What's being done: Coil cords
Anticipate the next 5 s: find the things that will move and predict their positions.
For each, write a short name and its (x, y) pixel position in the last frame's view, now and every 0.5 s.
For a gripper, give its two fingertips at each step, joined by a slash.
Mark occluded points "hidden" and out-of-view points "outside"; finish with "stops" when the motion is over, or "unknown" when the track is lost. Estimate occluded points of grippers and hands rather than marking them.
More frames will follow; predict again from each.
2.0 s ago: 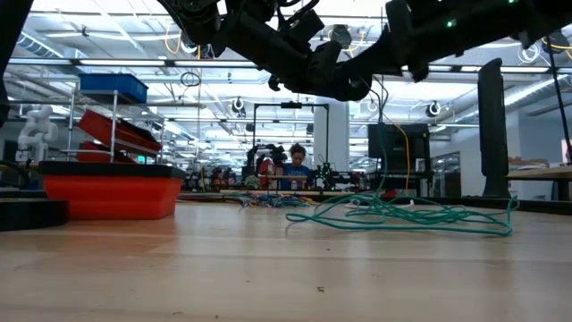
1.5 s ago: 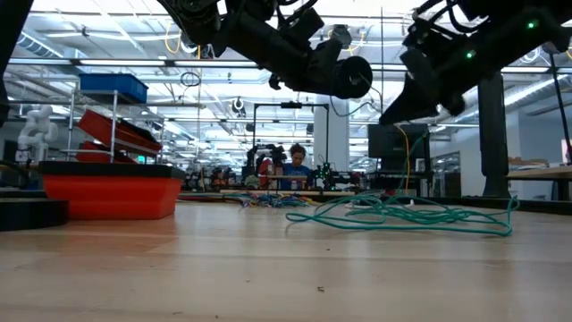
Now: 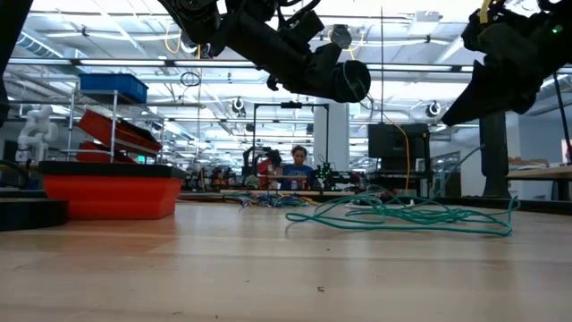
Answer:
robot's right gripper: (445, 123)/(446, 124) (428, 87)/(429, 101) (371, 62)/(374, 69) (352, 76)/(356, 79) (347, 89)/(347, 89) (369, 63)/(369, 63) (370, 71)/(370, 71) (404, 28)/(404, 28) (425, 104)/(425, 104) (419, 100)/(418, 102) (428, 27)/(413, 50)

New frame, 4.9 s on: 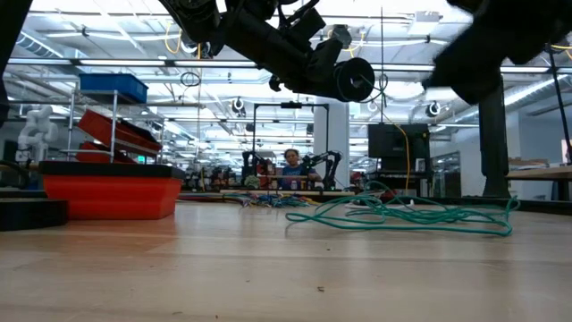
green cord: (404, 210) (403, 209) (402, 208) (402, 207) (402, 207) (402, 207) (403, 207) (404, 207) (406, 206) (409, 203) (413, 201)
robot's right gripper: (434, 64)/(423, 83) (376, 37)/(376, 46) (425, 127)/(424, 136) (483, 113)/(473, 129) (376, 74)/(378, 79) (350, 108)/(355, 109) (349, 118)/(349, 118) (349, 64)/(349, 64) (392, 111)/(392, 111) outside outside

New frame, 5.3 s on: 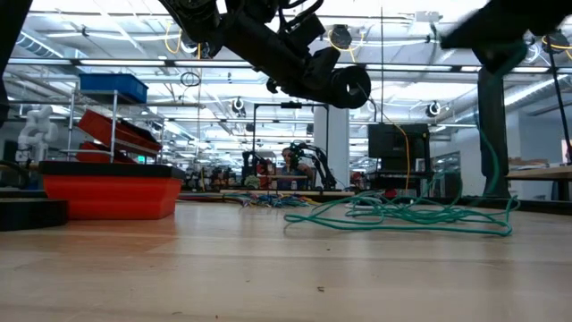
robot's right gripper: (443, 49)/(443, 49) (483, 106)/(482, 115) (496, 140)/(500, 146) (401, 64)/(401, 71) (364, 112)/(369, 109) (352, 124)/(355, 123) (351, 81)/(351, 81) (398, 124)/(398, 124) (367, 59)/(367, 59) (402, 3)/(402, 3) (445, 104)/(445, 104)

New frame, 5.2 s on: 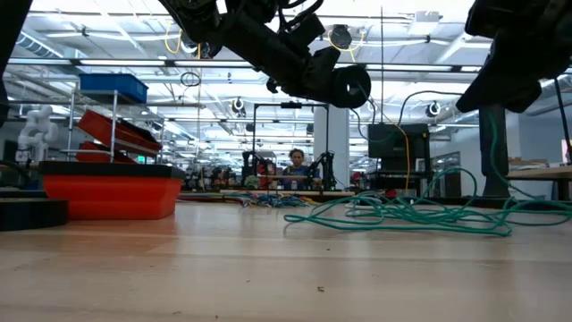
robot's right gripper: (459, 109)/(459, 109) (487, 137)/(487, 145) (389, 76)/(391, 82) (356, 117)/(363, 117) (349, 127)/(353, 127) (335, 78)/(335, 78) (391, 91)/(391, 91) (362, 70)/(362, 70) outside (426, 32)/(426, 33) (481, 106)/(476, 116)

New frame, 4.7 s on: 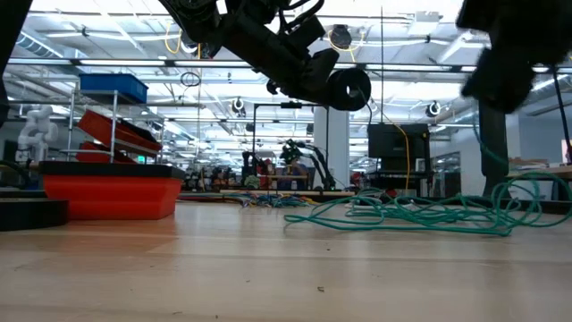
robot's left gripper: (336, 103)/(336, 103) (337, 102)/(337, 102) (337, 102)/(337, 102) (337, 101)/(337, 101) (340, 101)/(340, 101) (340, 100)/(340, 100) (340, 103)/(340, 103) (341, 103)/(341, 103) (327, 118)/(327, 118) (336, 101)/(336, 101) (329, 111)/(329, 111)
robot's right gripper: (465, 95)/(464, 97) (484, 105)/(477, 121) (460, 82)/(453, 98) (360, 103)/(365, 101) (348, 124)/(353, 121) (350, 124)/(356, 121) (350, 124)/(356, 121) (340, 122)/(341, 122) (368, 82)/(368, 82) (376, 128)/(376, 128) (374, 24)/(374, 24)

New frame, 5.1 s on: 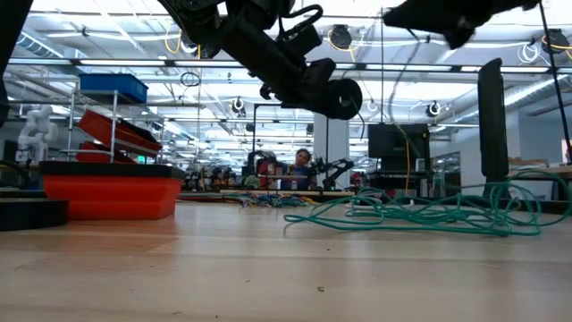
black spool: (337, 98) (338, 98) (349, 85) (329, 108) (310, 130) (275, 155) (229, 180) (247, 157) (265, 130) (282, 100) (300, 71)
robot's left gripper: (328, 111)/(328, 111) (329, 110)/(329, 110) (341, 100)/(341, 100) (337, 103)/(337, 103) (311, 132)/(311, 132) (264, 163)/(264, 163) (218, 174)/(218, 174) (223, 174)/(223, 174) (273, 116)/(273, 116) (289, 99)/(289, 99) (300, 84)/(300, 84)
robot's right gripper: (385, 24)/(385, 24) (433, 107)/(433, 107) (436, 131)/(436, 131) (417, 146)/(417, 147) (422, 151)/(420, 156) (423, 106)/(418, 115) (423, 110)/(419, 116) (413, 103)/(412, 109) (375, 70)/(377, 77) (325, 68)/(327, 75) (315, 106)/(321, 111)

